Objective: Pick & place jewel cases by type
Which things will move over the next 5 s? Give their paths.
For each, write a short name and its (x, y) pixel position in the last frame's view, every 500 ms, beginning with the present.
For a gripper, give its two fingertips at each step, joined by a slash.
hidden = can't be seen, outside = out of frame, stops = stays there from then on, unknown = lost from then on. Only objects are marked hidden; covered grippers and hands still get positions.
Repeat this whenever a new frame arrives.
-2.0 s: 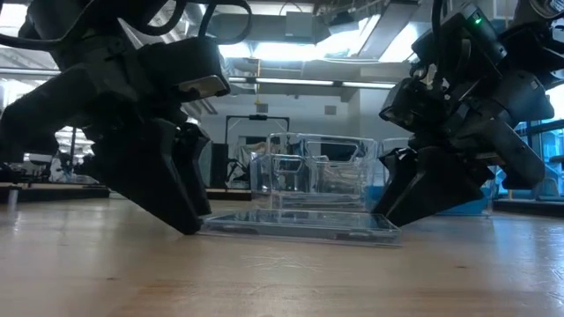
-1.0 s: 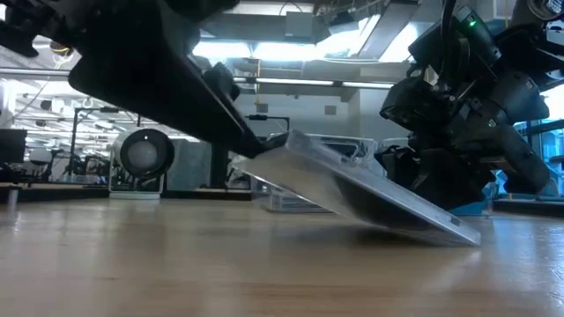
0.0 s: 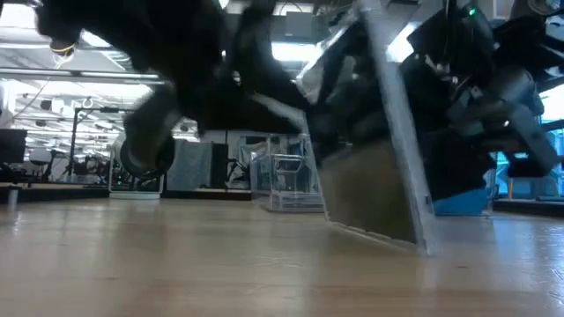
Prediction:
clear jewel case with black tray: (365, 134) (359, 142) (373, 139) (381, 138) (387, 137) (382, 138) (390, 136) (406, 133) stops
robot's left gripper: (313, 113)/(303, 133) (313, 116)/(305, 136) (319, 102)/(311, 123) (322, 97)/(310, 125) (328, 78)/(314, 115) (325, 59)/(313, 97) (332, 53)/(318, 93) (334, 48)/(317, 91) (332, 55)/(313, 98) (323, 74)/(316, 91) (316, 74)/(308, 91)

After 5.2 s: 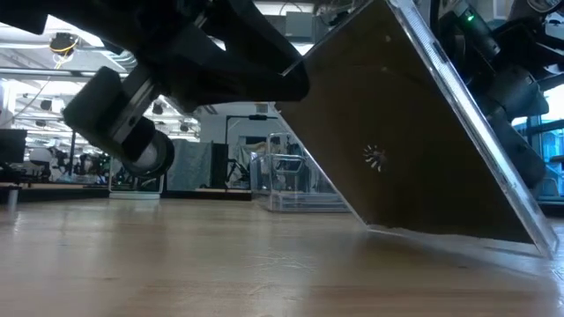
clear jewel case with black tray: (406, 132) (397, 130) (355, 79) (314, 28) (304, 81) (295, 134) (299, 140) (305, 151) (306, 159) (307, 164) (307, 170)
robot's left gripper: (311, 73)/(302, 90) (294, 82)/(286, 95) (289, 66)/(284, 75) (275, 8)/(274, 14) (264, 68)/(262, 72) (268, 117)/(265, 121) (270, 119)/(268, 122) (282, 133)/(279, 138) (283, 132)/(280, 137) (284, 129)/(279, 136) (275, 140)/(268, 150)
robot's right gripper: (383, 223)/(368, 219) (387, 228)/(372, 223) (388, 228)/(372, 224) (444, 208)/(428, 208) (447, 174)/(435, 175) (432, 166)/(422, 167) (423, 157)/(414, 160) stops

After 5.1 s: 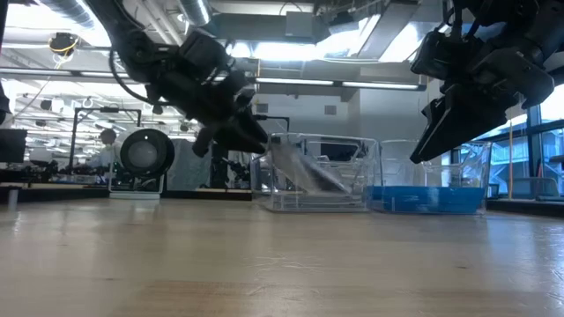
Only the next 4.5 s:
clear jewel case with black tray: (308, 171) (315, 191) stops
robot's left gripper: (271, 144)/(266, 153) (263, 113)/(263, 113) (193, 61)/(187, 46) (170, 71)/(163, 57) (162, 59)/(154, 45) (161, 62)/(153, 49) (152, 47)/(144, 32) stops
robot's right gripper: (422, 156)/(413, 159) (420, 152)/(412, 156) (472, 95)/(454, 112) (483, 104)/(462, 119) (464, 98)/(452, 111) (471, 60)/(456, 74) (471, 55)/(457, 68) stops

